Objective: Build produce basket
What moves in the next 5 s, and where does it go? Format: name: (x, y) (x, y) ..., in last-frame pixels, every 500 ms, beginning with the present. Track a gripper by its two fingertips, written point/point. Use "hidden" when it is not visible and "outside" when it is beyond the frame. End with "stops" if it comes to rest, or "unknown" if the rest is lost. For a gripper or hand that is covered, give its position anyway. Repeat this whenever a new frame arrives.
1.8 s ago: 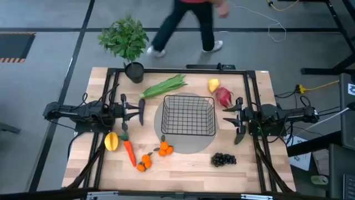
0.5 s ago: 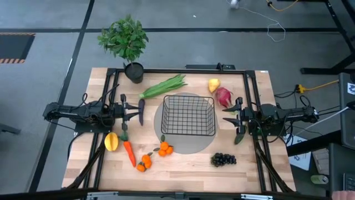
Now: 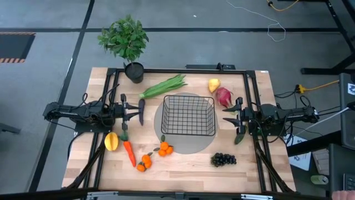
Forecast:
robot's left gripper: (141, 108)/(141, 112) (141, 108)/(141, 112) (141, 108)/(141, 112) (141, 108)/(141, 112) (138, 104)/(139, 108) (138, 100)/(139, 103) (137, 96)/(138, 99) stops
robot's right gripper: (223, 118)/(223, 111) (223, 118)/(223, 111) (223, 118)/(223, 111) (223, 118)/(223, 111) (223, 118)/(223, 111) (225, 115)/(225, 108) (237, 97)/(238, 90) (234, 89)/(240, 85) (229, 90)/(235, 88) (227, 95)/(233, 93) (217, 85)/(222, 82)

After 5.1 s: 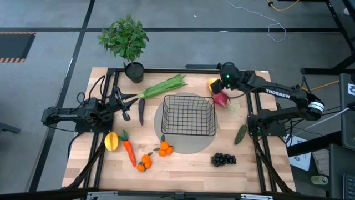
green cucumber: (241, 134) hidden hidden hidden hidden hidden (228, 134) (228, 133) hidden hidden (211, 101)
robot's right gripper: (215, 81)/(221, 79) (232, 111)/(237, 108) (241, 134)/(244, 128) (242, 144)/(242, 137) (240, 143)/(239, 136) (239, 142)/(238, 135) (223, 139)/(226, 133) (223, 137)/(224, 130) (225, 137)/(226, 131) (230, 132)/(230, 131) (212, 101)/(212, 100)

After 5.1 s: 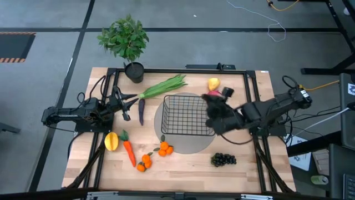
green cucumber: (211, 101) (199, 95) (200, 108) (201, 109) (202, 110) (202, 111) (202, 111) hidden hidden (202, 111) (202, 111)
dark grape bunch: (224, 160) (224, 160) (224, 160) (224, 160) (224, 160) (221, 160) (207, 142) (189, 127) (174, 122) (181, 116) (181, 116)
robot's right gripper: (206, 99)/(207, 97) (198, 95)/(201, 88) (202, 109)/(204, 101) (222, 134)/(226, 127) (221, 160)/(223, 154) (220, 160)/(221, 155) (199, 155)/(199, 154) (182, 112)/(182, 110) (181, 114)/(183, 106) (209, 129)/(213, 122) (220, 143)/(223, 136)

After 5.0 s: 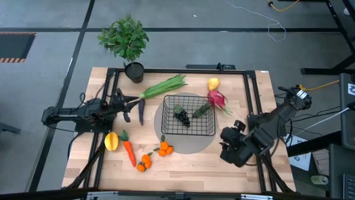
yellow starfruit: (112, 141) (112, 141) (112, 141) (112, 141) (112, 141) (113, 139) (115, 137) (117, 136) (122, 131) (126, 126) (127, 124)
robot's left gripper: (139, 97)/(140, 100) (135, 111)/(135, 114) (117, 129)/(117, 131) (111, 137)/(113, 139) (109, 138)/(112, 140) (108, 139)/(111, 140) (111, 137)/(114, 138) (115, 134)/(117, 136) (124, 129)/(125, 132) (131, 125)/(131, 128) (130, 121)/(130, 124)

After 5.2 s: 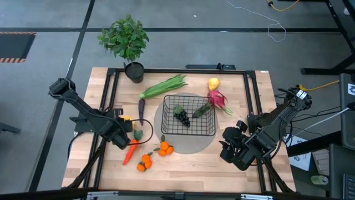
yellow starfruit: (126, 123) (129, 124) hidden hidden hidden (143, 115) (172, 108) (173, 124) stops
robot's left gripper: (124, 123)/(124, 125) (127, 121)/(127, 123) (128, 119)/(128, 123) (127, 120)/(127, 124) (127, 122)/(127, 124) (142, 110)/(142, 110) (170, 104)/(170, 108) (164, 94)/(165, 99) (131, 108)/(134, 112) (129, 141)/(131, 145) (131, 146)/(134, 149)

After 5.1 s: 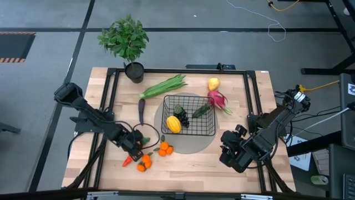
orange carrot: (136, 151) (139, 140) (142, 129) (172, 112) (191, 126) (194, 131) stops
tangerine cluster: (145, 163) (145, 163) (145, 163) (145, 163) (145, 163) (145, 163) (144, 163) (143, 163) (142, 156) (145, 148) (151, 141)
robot's left gripper: (132, 147)/(135, 150) (132, 146)/(133, 148) (139, 133)/(139, 133) (176, 110)/(176, 111) (184, 110)/(183, 115) (162, 119)/(162, 125) (145, 153)/(144, 158) (148, 153)/(148, 158) (137, 136)/(138, 141) (141, 157)/(141, 162) (148, 142)/(148, 147)

